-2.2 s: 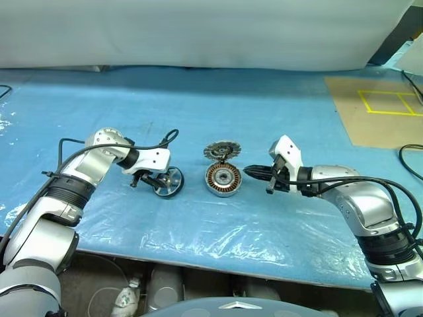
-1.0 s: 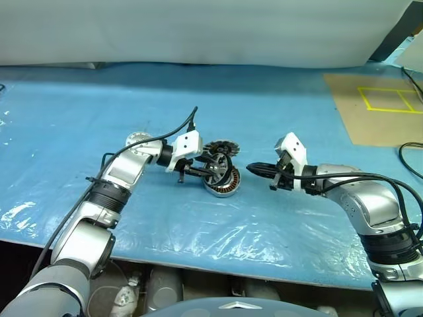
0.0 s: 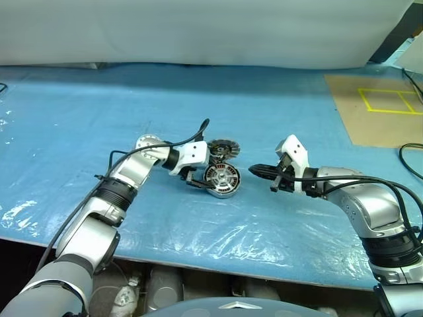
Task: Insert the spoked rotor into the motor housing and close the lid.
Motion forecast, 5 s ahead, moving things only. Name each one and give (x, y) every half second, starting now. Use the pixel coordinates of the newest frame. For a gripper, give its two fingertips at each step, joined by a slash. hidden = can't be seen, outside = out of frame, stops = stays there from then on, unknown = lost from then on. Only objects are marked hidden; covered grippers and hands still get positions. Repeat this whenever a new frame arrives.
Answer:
round silver motor lid: (222, 149) (219, 148) (217, 147) (218, 147) (221, 173) stops
left gripper: (215, 187)/(218, 163) (205, 158)/(200, 139) (194, 128)/(182, 115) (223, 131)/(221, 128) (231, 166)/(229, 163) (224, 171)/(222, 168) (211, 152)/(209, 149) (195, 162)/(192, 159) (195, 163)/(193, 161) (201, 168)/(199, 166) (207, 173)/(204, 171)
right gripper: (249, 169)/(251, 166) (244, 169)/(247, 166) (239, 169)/(242, 166) (242, 170)/(245, 167) (247, 170)/(249, 167) (241, 168)/(245, 163) (225, 173)/(235, 156) (211, 183)/(220, 160) stops

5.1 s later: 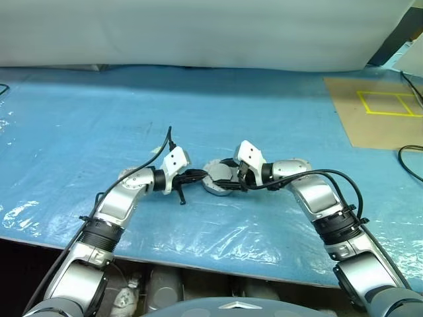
round metal motor housing: (220, 178) (221, 179) (221, 179) (221, 179) (220, 179) (218, 179) (215, 176) (213, 171) (210, 170) (203, 162) (194, 142)
round silver motor lid: (220, 175) (221, 175) (221, 175) (221, 175) (220, 175) (218, 175) (215, 172) (213, 167) (210, 166) (203, 159) (193, 139)
left gripper: (208, 174)/(206, 172) (209, 174)/(206, 172) (209, 174)/(206, 172) (209, 174)/(206, 172) (208, 174)/(205, 172) (206, 174)/(203, 172) (203, 173)/(200, 171) (200, 172)/(197, 169) (196, 164)/(194, 162) (183, 147)/(180, 147) (176, 145)/(173, 152)
right gripper: (213, 182)/(219, 162) (220, 177)/(226, 165) (228, 170)/(233, 170) (232, 174)/(237, 181) (229, 179)/(234, 185) (227, 174)/(231, 181) (225, 170)/(229, 177) (222, 164)/(226, 171) (220, 165)/(225, 171) (215, 157)/(219, 164) (208, 138)/(212, 147)

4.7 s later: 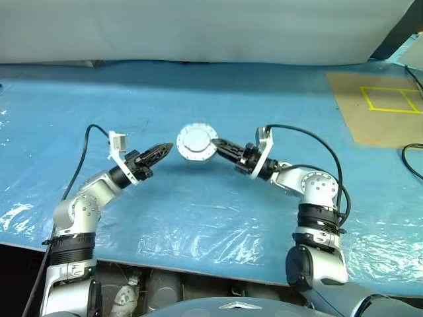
round metal motor housing: (198, 144) (192, 141) (191, 143) (190, 144) (192, 147) (186, 140) (147, 132) (121, 141) (117, 143) (113, 143) (112, 144)
round silver motor lid: (197, 141) (191, 139) (190, 140) (189, 142) (192, 145) (186, 138) (147, 129) (121, 137) (116, 139) (112, 139) (112, 140)
left gripper: (173, 143)/(171, 145) (177, 146)/(175, 157) (190, 139)/(187, 150) (196, 134)/(192, 144) (194, 135)/(191, 144) (185, 130)/(182, 138) (146, 122)/(146, 132) (116, 130)/(116, 141) (103, 127)/(95, 138) (159, 134)/(141, 130) (204, 166)/(189, 150)
right gripper: (211, 139)/(215, 149) (206, 137)/(210, 145) (205, 138)/(209, 147) (204, 138)/(209, 148) (204, 138)/(209, 147) (205, 133)/(210, 144) (206, 136)/(210, 145) (206, 141)/(211, 149) (210, 142)/(216, 149) (228, 142)/(238, 140) (227, 154)/(240, 147)

